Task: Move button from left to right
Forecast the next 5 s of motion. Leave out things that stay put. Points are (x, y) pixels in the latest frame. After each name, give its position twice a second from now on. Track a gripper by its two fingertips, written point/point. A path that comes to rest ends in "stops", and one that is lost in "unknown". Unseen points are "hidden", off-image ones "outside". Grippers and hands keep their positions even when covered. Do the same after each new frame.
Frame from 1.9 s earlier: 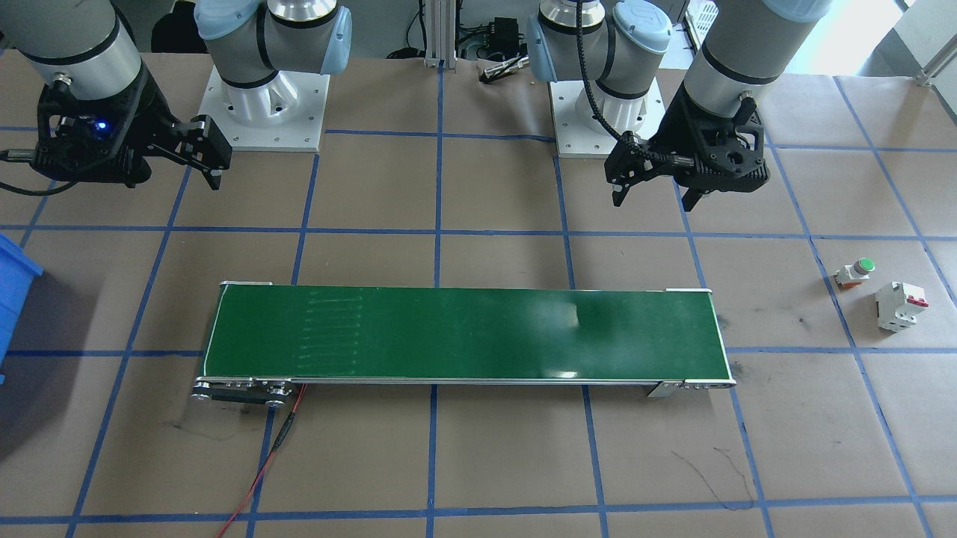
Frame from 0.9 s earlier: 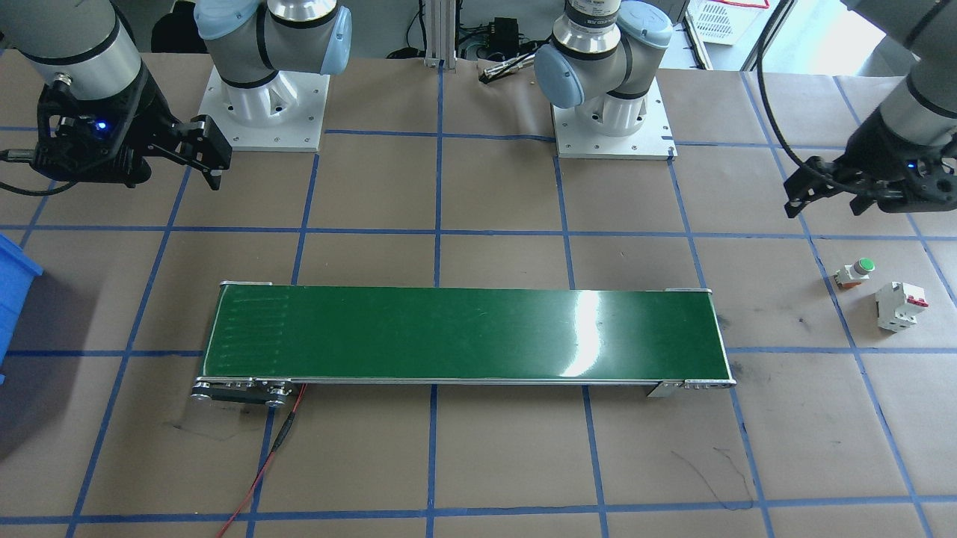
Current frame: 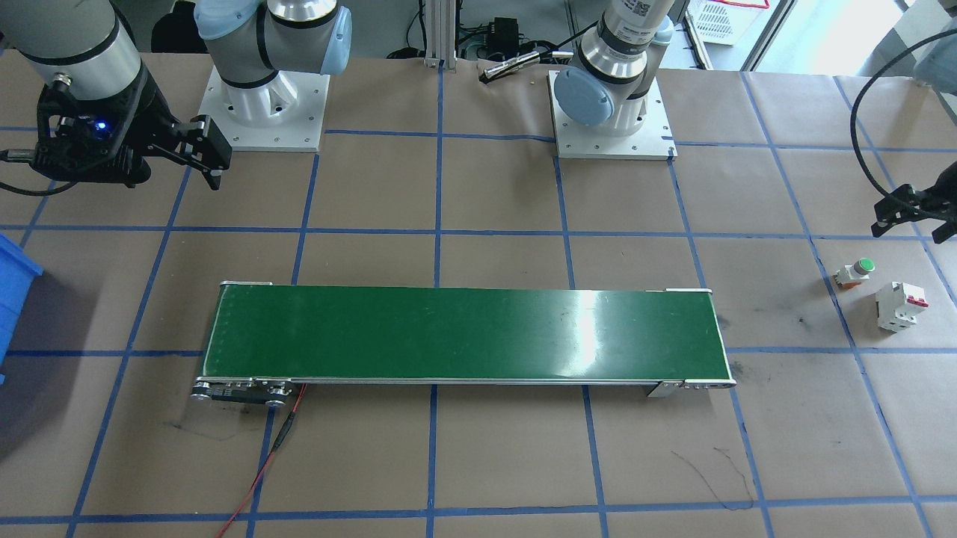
green push button with white base: (854, 273) (854, 273) (854, 273) (854, 273) (854, 273) (861, 271) (860, 272) (806, 292) (752, 312) (732, 322) (710, 329)
robot's left gripper: (927, 251)/(874, 243) (909, 266)/(860, 256) (901, 275)/(854, 270) (889, 272)/(844, 270) (852, 269)/(852, 269) (852, 269)/(852, 269) (874, 258)/(874, 258) (847, 261)/(847, 261) (751, 306)/(751, 306) (722, 322)/(715, 321) (728, 323)/(705, 321)
robot's right gripper: (216, 185)/(139, 183) (216, 185)/(139, 183) (216, 185)/(139, 183) (216, 185)/(139, 183) (216, 185)/(139, 183) (216, 185)/(139, 183) (216, 185)/(139, 183) (211, 185)/(133, 183) (202, 194)/(122, 192) (208, 214)/(130, 212) (210, 221)/(133, 219)

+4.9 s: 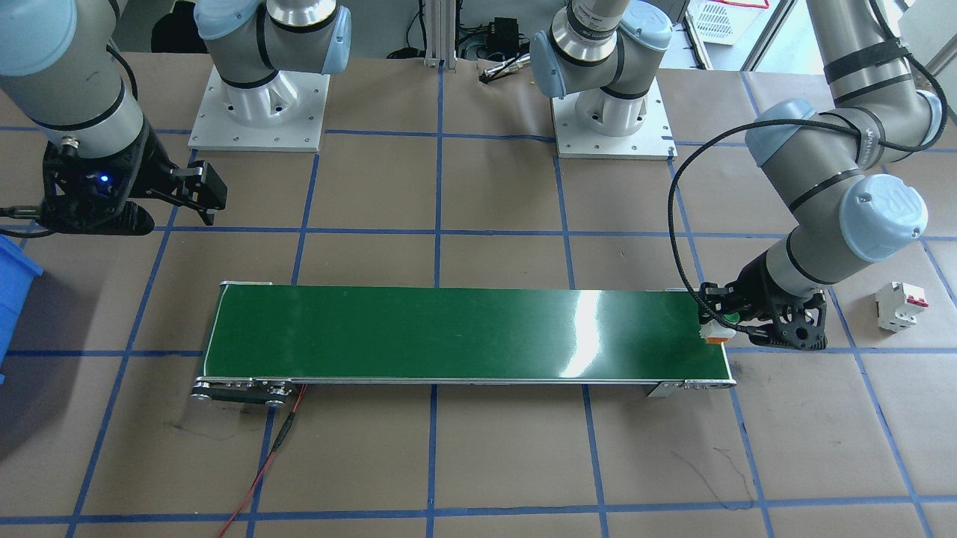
green push button with white base: (718, 329) (688, 329) (657, 329) (626, 329) (590, 329) (553, 329) (516, 329) (482, 328) (449, 327) (418, 327) (381, 328)
robot's left gripper: (726, 323)/(707, 321) (737, 323)/(683, 318) (725, 311)/(667, 305) (704, 242)/(641, 237) (697, 213)/(634, 207) (684, 196)/(620, 189) (681, 193)/(617, 185) (682, 189)/(618, 182) stops
robot's right gripper: (209, 219)/(132, 217) (212, 227)/(136, 226) (214, 231)/(138, 230) (249, 246)/(178, 248) (284, 276)/(219, 278) (298, 289)/(236, 289) (305, 293)/(244, 292) (316, 308)/(257, 306) (332, 312)/(273, 309) (363, 317)/(304, 314) (376, 337)/(318, 335)

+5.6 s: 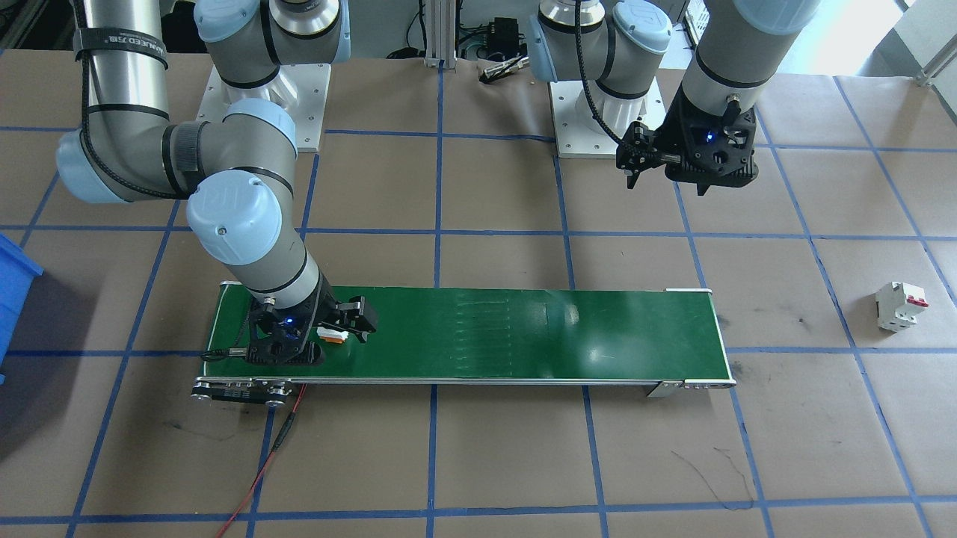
green push button with white base: (332, 329) (254, 327) (176, 326) (105, 324) hidden hidden hidden hidden hidden hidden hidden
robot's left gripper: (698, 190)/(633, 184) (705, 188)/(639, 184) (711, 191)/(644, 188) (706, 193)/(639, 189) (670, 197)/(606, 187) (667, 194)/(603, 183) (667, 193)/(604, 182) (674, 191)/(610, 181) (693, 193)/(627, 185) (696, 197)/(630, 190) (695, 215)/(630, 209)
robot's right gripper: (363, 336)/(305, 336) (311, 329)/(306, 329) (262, 320)/(262, 320) (103, 316)/(103, 316) outside outside outside outside outside outside (121, 219)/(34, 230)

